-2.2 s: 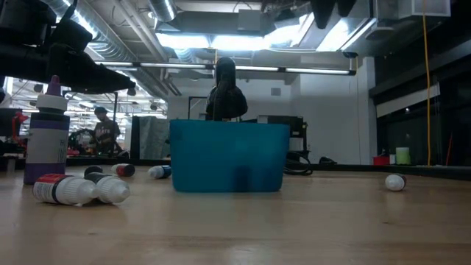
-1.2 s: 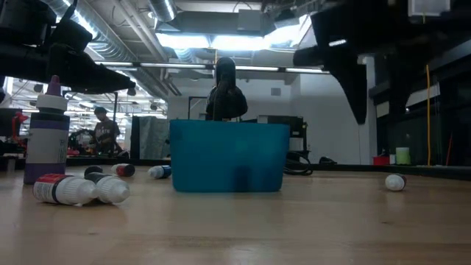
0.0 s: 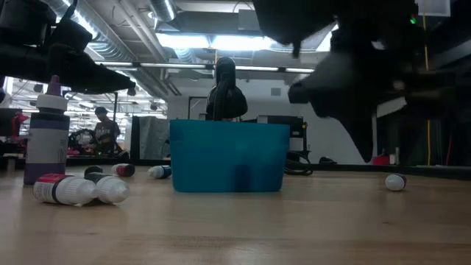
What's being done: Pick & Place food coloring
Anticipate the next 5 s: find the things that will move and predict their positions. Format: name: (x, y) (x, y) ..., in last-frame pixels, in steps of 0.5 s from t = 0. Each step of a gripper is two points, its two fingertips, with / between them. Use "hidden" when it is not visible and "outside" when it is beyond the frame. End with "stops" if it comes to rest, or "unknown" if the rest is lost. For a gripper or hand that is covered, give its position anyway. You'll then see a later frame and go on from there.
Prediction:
small pink food coloring bottle: (396, 182) (396, 182) (398, 182) (397, 182) (394, 181) (391, 181) (393, 182) (393, 182) (369, 141) (339, 91) (309, 40)
robot's right gripper: (408, 164)/(374, 158) (413, 187)/(378, 179) (410, 189)/(381, 182) (400, 186)/(385, 183) (396, 187)/(382, 183) (404, 189)/(381, 184) (409, 188)/(372, 179) (409, 185)/(381, 180) (393, 179)/(378, 176) (359, 93)/(347, 91) (302, 31)/(303, 30)

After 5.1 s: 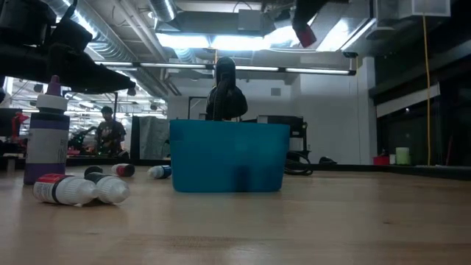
small pink food coloring bottle: (302, 30) (286, 36) (245, 33) (174, 43) (192, 78) (210, 113) hidden hidden hidden hidden hidden
robot's right gripper: (297, 28)/(299, 27) (281, 34)/(286, 32) (235, 29)/(240, 29) (166, 32)/(171, 36) (178, 61)/(183, 64) (205, 105)/(211, 108) (209, 134)/(214, 135) (207, 132)/(211, 132) (208, 127)/(210, 127) (214, 146)/(216, 146) (211, 149)/(215, 148)

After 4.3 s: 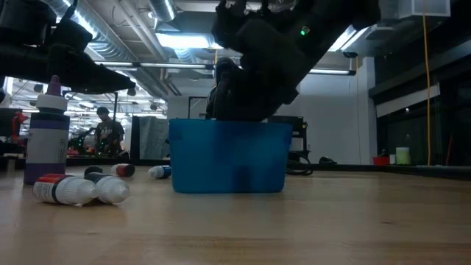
robot's right gripper: (214, 139)/(216, 139) (211, 148)/(214, 148) (208, 137)/(211, 138) (193, 79)/(199, 86) (181, 67)/(181, 68) (195, 60)/(200, 62) (289, 94)/(289, 93) (299, 139)/(298, 136) (267, 165)/(269, 160) (266, 172)/(270, 166) (260, 172)/(266, 167)

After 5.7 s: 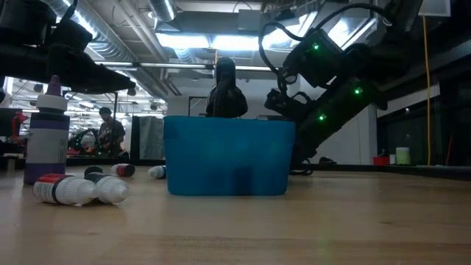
small dark food coloring bottle: hidden hidden hidden hidden hidden (277, 90) (271, 37) (268, 2) hidden hidden hidden
robot's left gripper: (135, 85)/(129, 81) (135, 85)/(129, 81) (135, 85)/(129, 81) (135, 85)/(129, 81) (135, 85)/(129, 81) (135, 85)/(129, 81) (135, 85)/(129, 81) (134, 63)/(122, 44) (138, 26)/outside outside outside
robot's right gripper: (255, 174)/(262, 169) (252, 181)/(258, 176) (256, 184)/(259, 182) (258, 184)/(260, 183) (277, 160)/(280, 159) (274, 96)/(277, 98) (271, 35)/(272, 41) outside outside outside outside

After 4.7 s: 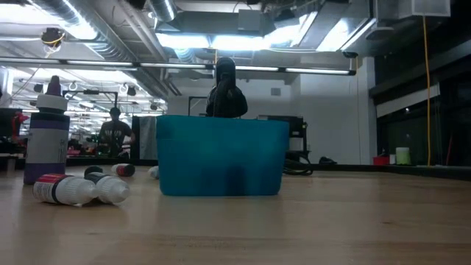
small dark food coloring bottle: hidden hidden hidden hidden hidden hidden (207, 32) (219, 52) hidden hidden hidden
robot's left gripper: outside outside outside outside outside outside outside (229, 47)/(230, 44) (235, 89)/(237, 87) (241, 132)/(243, 131) (242, 158)/(244, 159)
robot's right gripper: outside outside outside outside outside outside outside (306, 23)/(311, 27) (315, 34)/(319, 35) (320, 26)/(324, 31) (322, 24)/(325, 30)

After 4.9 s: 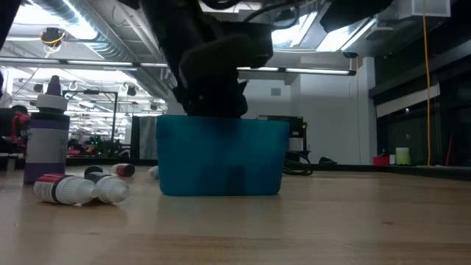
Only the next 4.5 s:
robot's left gripper: (241, 157)/(243, 158) (245, 156)/(249, 157) (243, 154)/(253, 156) (241, 153)/(255, 155) (241, 155)/(255, 156) (233, 99)/(246, 92) (171, 79)/(188, 78) (121, 117)/(143, 120) (133, 139)/(157, 138) (143, 152)/(167, 149)

